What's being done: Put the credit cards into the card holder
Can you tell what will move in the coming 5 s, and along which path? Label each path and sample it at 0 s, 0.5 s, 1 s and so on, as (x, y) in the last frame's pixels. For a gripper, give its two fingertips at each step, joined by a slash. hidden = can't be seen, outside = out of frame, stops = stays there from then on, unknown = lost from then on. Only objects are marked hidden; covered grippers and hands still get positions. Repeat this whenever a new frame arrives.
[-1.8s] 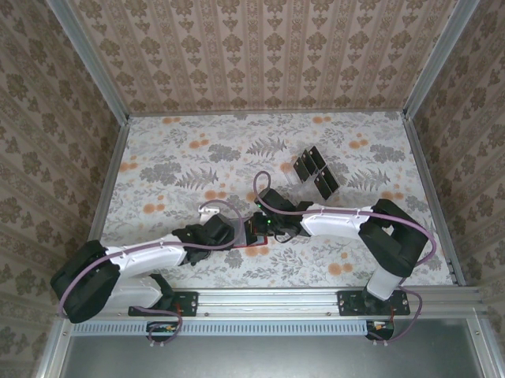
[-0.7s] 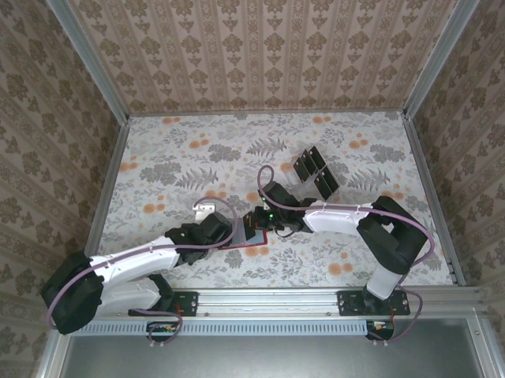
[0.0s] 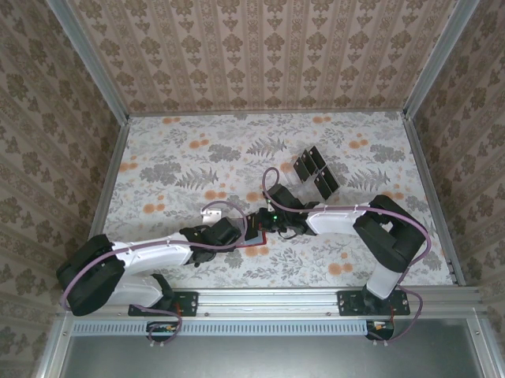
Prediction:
robot's left gripper: (199, 233)/(227, 235) (197, 234)/(225, 234) (197, 234)/(225, 234) (197, 235)/(225, 234) (197, 235)/(225, 234) (192, 236)/(220, 235) (188, 238)/(216, 236) (187, 237)/(215, 236) (192, 230)/(220, 229) (192, 236)/(220, 235) (192, 237)/(220, 235)

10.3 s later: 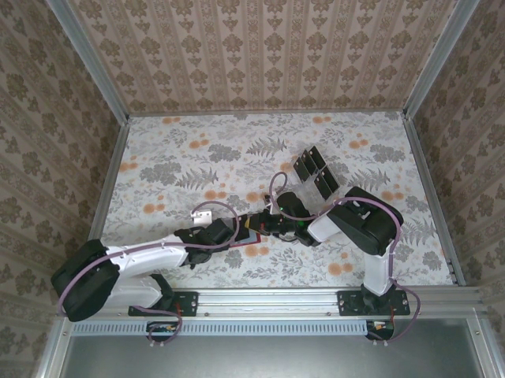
robot's left gripper: (191, 237)/(219, 234) (189, 238)/(217, 235) (185, 236)/(213, 234) (196, 225)/(224, 225) (196, 226)/(224, 227) (193, 229)/(221, 229) (201, 224)/(229, 225) (198, 230)/(225, 230) stops
robot's right gripper: (246, 225)/(246, 225) (246, 226)/(246, 227) (253, 225)/(253, 225) (256, 224)/(256, 224) (256, 224)/(256, 224) (256, 224)/(256, 224) (256, 224)/(256, 224) (256, 224)/(256, 224) (254, 220)/(255, 220) (251, 219)/(252, 220) (249, 220)/(249, 221)

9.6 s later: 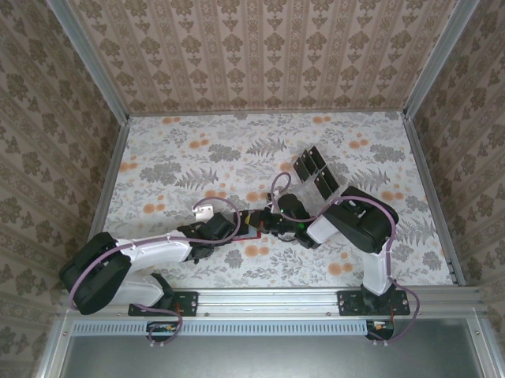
black credit card: (241, 224) (240, 224) (239, 224) (239, 224) (238, 224) (234, 225) (234, 226) (234, 226) stops
robot's left gripper: (194, 232)/(222, 228) (194, 232)/(222, 229) (194, 232)/(222, 228) (194, 232)/(222, 228) (194, 232)/(221, 228) (194, 232)/(221, 228) (184, 229)/(212, 222) (178, 236)/(206, 229) (179, 240)/(207, 234) stops
robot's right gripper: (246, 221)/(246, 221) (247, 222)/(247, 223) (245, 222)/(245, 222) (245, 222)/(246, 222) (243, 222)/(244, 222) (240, 223)/(240, 223) (236, 222)/(243, 225) (244, 217)/(248, 217) (246, 223)/(248, 223) (239, 224)/(241, 224) (233, 225)/(235, 225)

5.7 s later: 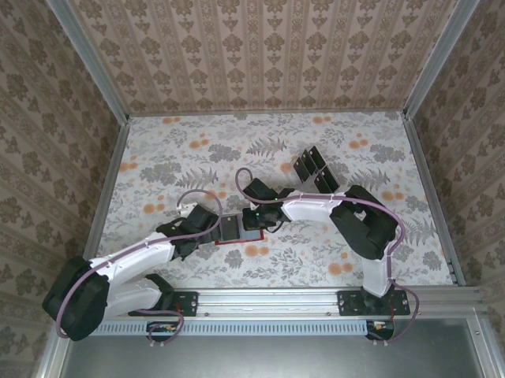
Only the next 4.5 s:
robot's left gripper: (183, 232)/(211, 227) (182, 235)/(210, 229) (182, 238)/(210, 232) (183, 238)/(210, 232) (182, 237)/(210, 232) (180, 229)/(207, 221) (188, 230)/(215, 224) (199, 225)/(224, 219) (209, 222)/(233, 218) (215, 218)/(238, 215)
robot's right gripper: (247, 225)/(248, 225) (244, 224)/(245, 224) (241, 228)/(242, 228) (238, 228)/(239, 228) (234, 228)/(235, 227) (240, 229)/(243, 229) (240, 228)/(243, 228) (252, 213)/(265, 211) (260, 223)/(273, 221) (264, 223)/(272, 222)

